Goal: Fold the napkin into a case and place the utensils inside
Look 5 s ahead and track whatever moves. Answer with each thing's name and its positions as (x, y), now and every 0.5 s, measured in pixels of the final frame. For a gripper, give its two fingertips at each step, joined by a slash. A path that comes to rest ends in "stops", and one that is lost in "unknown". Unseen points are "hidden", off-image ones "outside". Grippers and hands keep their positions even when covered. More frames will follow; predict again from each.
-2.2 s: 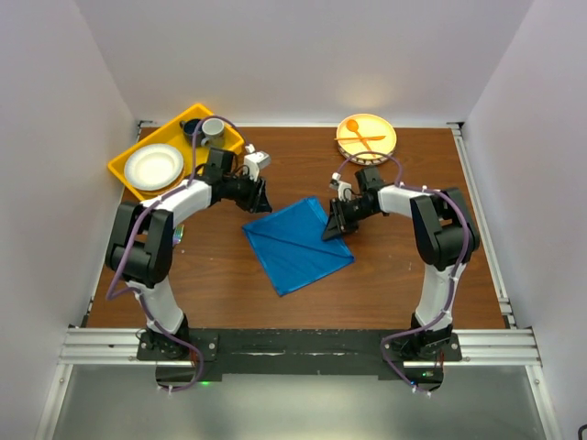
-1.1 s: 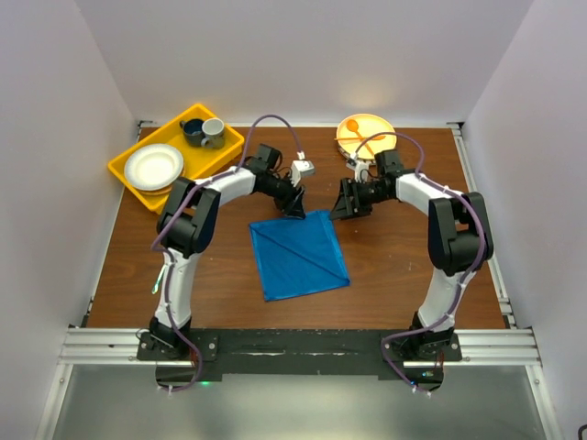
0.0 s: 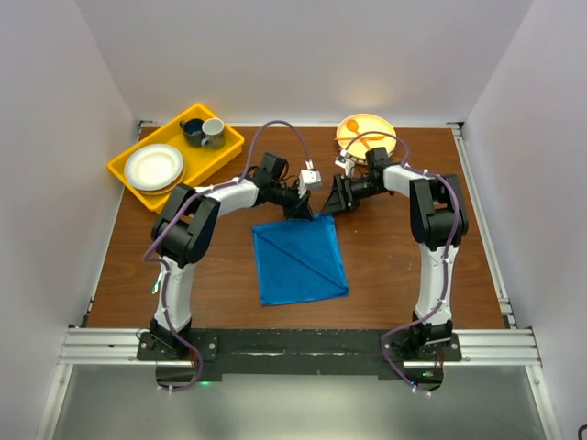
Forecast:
blue cloth napkin: (299, 262) (299, 262) (299, 262) (301, 259) (302, 258) (305, 259) (306, 251) (300, 215) (295, 181) (300, 223) (302, 240)
robot's left gripper: (314, 218)/(314, 218) (314, 218)/(315, 219) (264, 197)/(269, 213) (264, 214)/(266, 231) (265, 216)/(266, 233) (269, 220)/(268, 234) (269, 230)/(269, 230) (261, 172)/(261, 172) (251, 176)/(251, 176) (256, 246)/(256, 246) (260, 269)/(260, 269)
robot's right gripper: (321, 214)/(327, 215) (320, 228)/(321, 228) (318, 226)/(318, 226) (313, 222)/(313, 222) (316, 225)/(316, 225) (317, 227)/(317, 227) (318, 225)/(318, 225) (323, 178)/(323, 178) (318, 182)/(318, 182) (319, 254)/(319, 254) (324, 275)/(324, 275)

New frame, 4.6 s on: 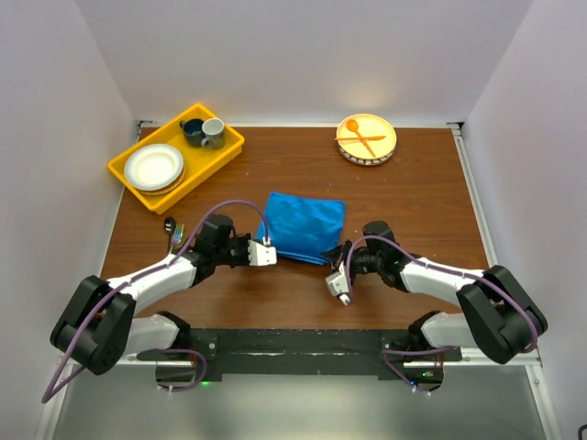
blue cloth napkin: (301, 227) (302, 241) (301, 247) (301, 247) (301, 247) (301, 247) (303, 246) (305, 246) (303, 251) stops
robot's left gripper: (256, 248)/(256, 248) (260, 270)/(260, 270) (258, 263)/(256, 283) (256, 254)/(258, 261) (258, 262)/(258, 264) (254, 265)/(255, 267) (269, 276)/(269, 285) (266, 269)/(267, 277) (262, 261)/(263, 264) (259, 225)/(263, 234) (262, 245)/(264, 247)
robot's right gripper: (320, 256)/(320, 256) (325, 276)/(325, 276) (340, 279)/(325, 261) (330, 221)/(333, 208) (333, 231)/(336, 225) (332, 229)/(335, 225) (325, 219)/(331, 210) (332, 220)/(335, 215) (342, 244)/(344, 240) (322, 243)/(325, 237) (333, 252)/(336, 248)

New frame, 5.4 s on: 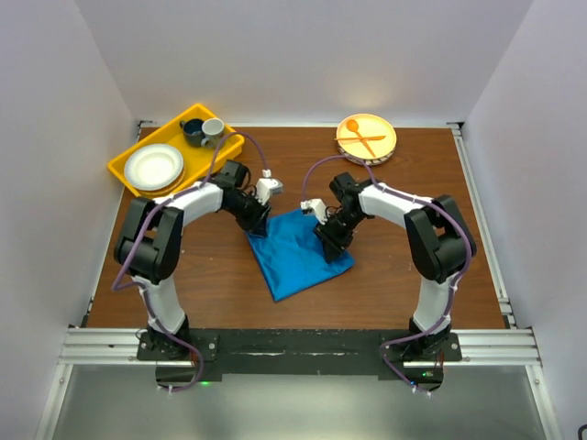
robot's left gripper: (262, 230)/(266, 234) (240, 214)/(247, 218) (247, 225)/(249, 226) (251, 219)/(251, 219) (256, 239)/(256, 239) (265, 255)/(265, 255) (265, 270)/(265, 270) stops
robot's right gripper: (326, 261)/(329, 257) (306, 244)/(309, 239) (294, 257)/(297, 254) (292, 258)/(296, 255) (290, 257)/(293, 254) (288, 254)/(292, 252) (292, 250)/(295, 247) (305, 218)/(312, 212) (285, 197)/(300, 194) (277, 197)/(293, 196) (278, 198)/(290, 197)

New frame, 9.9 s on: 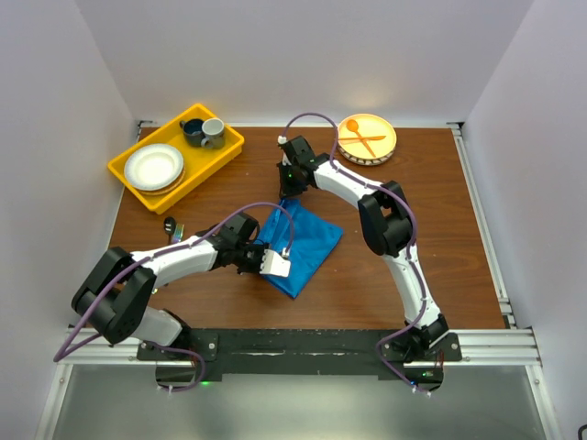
robot's left gripper: (264, 266)/(264, 266) (264, 266)/(264, 266) (260, 259)/(258, 271) (248, 246)/(251, 262) (250, 247)/(255, 263) (258, 259)/(260, 266) (254, 249)/(256, 256) (273, 254)/(273, 260) (266, 262)/(266, 263) (265, 226)/(267, 244) (266, 230)/(267, 248)
robot's right gripper: (281, 196)/(281, 196) (281, 188)/(281, 188) (287, 202)/(287, 202) (293, 200)/(293, 200) (301, 211)/(301, 211) (309, 217)/(309, 217) (316, 215)/(316, 215) (322, 215)/(322, 215) (331, 221)/(331, 221) stops

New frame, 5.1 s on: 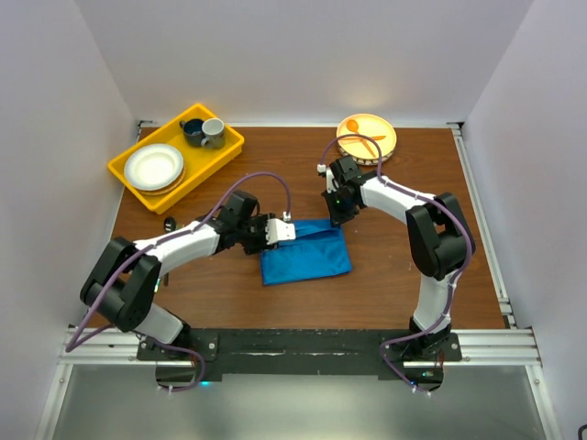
robot's left gripper: (267, 233)/(268, 246) (269, 240)/(269, 240) (270, 231)/(270, 233) (278, 229)/(278, 237) (278, 229)/(278, 229) (280, 229)/(280, 229) (279, 225)/(279, 235) (278, 230)/(278, 230) (279, 229)/(279, 229) (279, 224)/(279, 232) (280, 225)/(280, 226)

